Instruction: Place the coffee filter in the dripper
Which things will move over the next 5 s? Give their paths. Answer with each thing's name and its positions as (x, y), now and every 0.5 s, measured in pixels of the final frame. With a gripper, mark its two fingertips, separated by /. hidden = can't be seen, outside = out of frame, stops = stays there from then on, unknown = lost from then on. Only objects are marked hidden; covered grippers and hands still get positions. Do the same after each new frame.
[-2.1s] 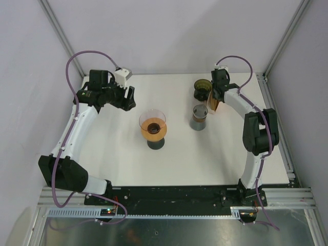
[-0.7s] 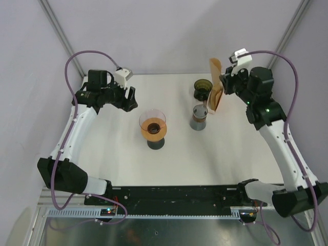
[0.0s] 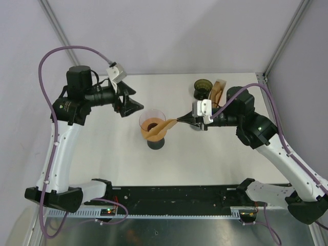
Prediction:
brown paper coffee filter: (160, 129) (158, 127) (156, 125) (156, 118) (155, 111) (153, 105) (151, 107) (148, 107) (146, 111) (147, 118) (151, 122)
robot's left gripper: (136, 93)/(144, 106) (147, 107)/(149, 124) (151, 112)/(153, 124) (153, 117)/(154, 123) (149, 109)/(149, 109) (147, 106)/(147, 106) (146, 105)/(146, 105) (142, 103)/(142, 103) (143, 109)/(143, 109) (146, 116)/(146, 116) (147, 117)/(147, 117)
robot's right gripper: (177, 119)/(177, 119) (173, 122)/(173, 122) (173, 121)/(173, 121) (173, 121)/(173, 121) (171, 120)/(175, 101) (151, 126)/(150, 109) (152, 117)/(151, 114) (151, 122)/(151, 122) (153, 124)/(153, 124) (153, 128)/(153, 122) (155, 130)/(154, 119)

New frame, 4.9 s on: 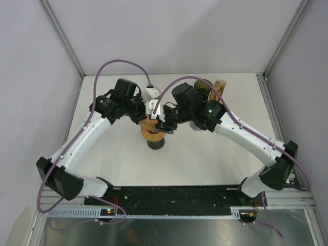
robot's left gripper: (147, 117)/(147, 117) (146, 116)/(147, 118) (142, 110)/(150, 121) (126, 97)/(139, 107) (115, 103)/(129, 110) (108, 103)/(123, 109) stops
robot's right gripper: (155, 130)/(154, 119) (157, 126)/(157, 115) (156, 122)/(157, 115) (154, 117)/(154, 117) (148, 118)/(148, 118) (147, 125)/(147, 125) (152, 129)/(152, 129) (152, 126)/(152, 126) (151, 124)/(151, 122) (151, 123)/(152, 120) (152, 125)/(153, 123)

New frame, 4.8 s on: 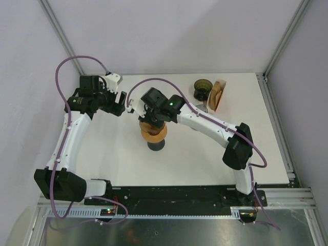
brown paper coffee filter: (152, 124) (152, 122) (152, 121) (152, 120) (152, 120) (152, 120) (152, 120) (148, 112) (142, 101) (141, 99) (141, 99)
glass dripper with orange collar and dark base: (153, 130) (153, 130) (153, 130) (153, 130) (153, 130) (153, 130) (153, 130) (150, 121) (144, 111) stops
robot's left gripper: (109, 102)/(124, 109) (109, 102)/(124, 109) (112, 104)/(126, 111) (115, 106)/(128, 113) (114, 105)/(128, 112) (114, 106)/(127, 113) (111, 107)/(125, 114) (110, 107)/(124, 113) (100, 106)/(115, 111) stops
robot's right gripper: (152, 126)/(153, 124) (151, 122)/(153, 116) (154, 110)/(159, 102) (172, 133)/(174, 125) (164, 162)/(164, 162) (159, 154)/(159, 154) (158, 149)/(158, 149) (155, 141)/(155, 141) (148, 131)/(148, 131) (147, 135)/(147, 134) (145, 155)/(140, 138)

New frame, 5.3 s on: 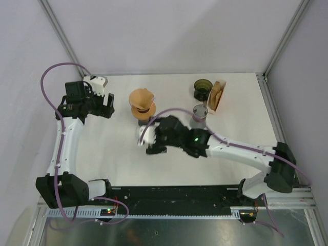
small glass carafe: (199, 118) (199, 118) (199, 118) (198, 119) (185, 130) (178, 138) (176, 136) (175, 133) (173, 130) stops
robot's right gripper: (153, 142)/(155, 122) (192, 102)/(208, 95) (202, 109)/(213, 108) (205, 113)/(207, 112) (191, 119)/(191, 119) (179, 130)/(179, 129) (173, 121)/(173, 120) (173, 121)/(174, 115) (182, 96)/(193, 80) (199, 76)/(213, 71) (201, 95)/(212, 94)

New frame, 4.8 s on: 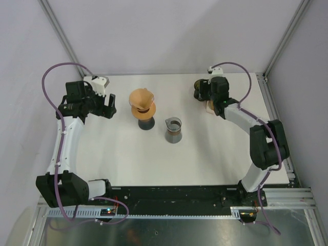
dark green dripper: (202, 90) (202, 90) (202, 90) (202, 89) (202, 88) (198, 86) (190, 81) (180, 87) (171, 113) (173, 120) (174, 117)
robot's right gripper: (201, 90)/(213, 89) (202, 97)/(209, 96) (199, 94)/(205, 94) (200, 97)/(204, 96) (202, 95)/(204, 95) (200, 95)/(202, 95) (193, 93)/(195, 93) (189, 91)/(190, 89) (181, 122)/(182, 120) (185, 124)/(185, 122) (185, 121)/(185, 119)

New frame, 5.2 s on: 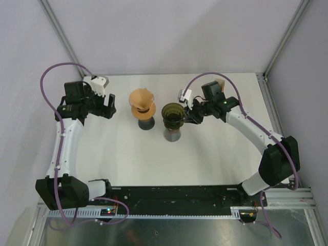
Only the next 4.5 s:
robot's right gripper: (184, 121)/(185, 119) (184, 120)/(184, 118) (183, 125)/(185, 119) (185, 128)/(190, 114) (201, 98)/(215, 88) (216, 91)/(230, 92) (214, 87)/(224, 87) (216, 90)/(221, 90) (216, 94)/(221, 94) (219, 94)/(219, 94)

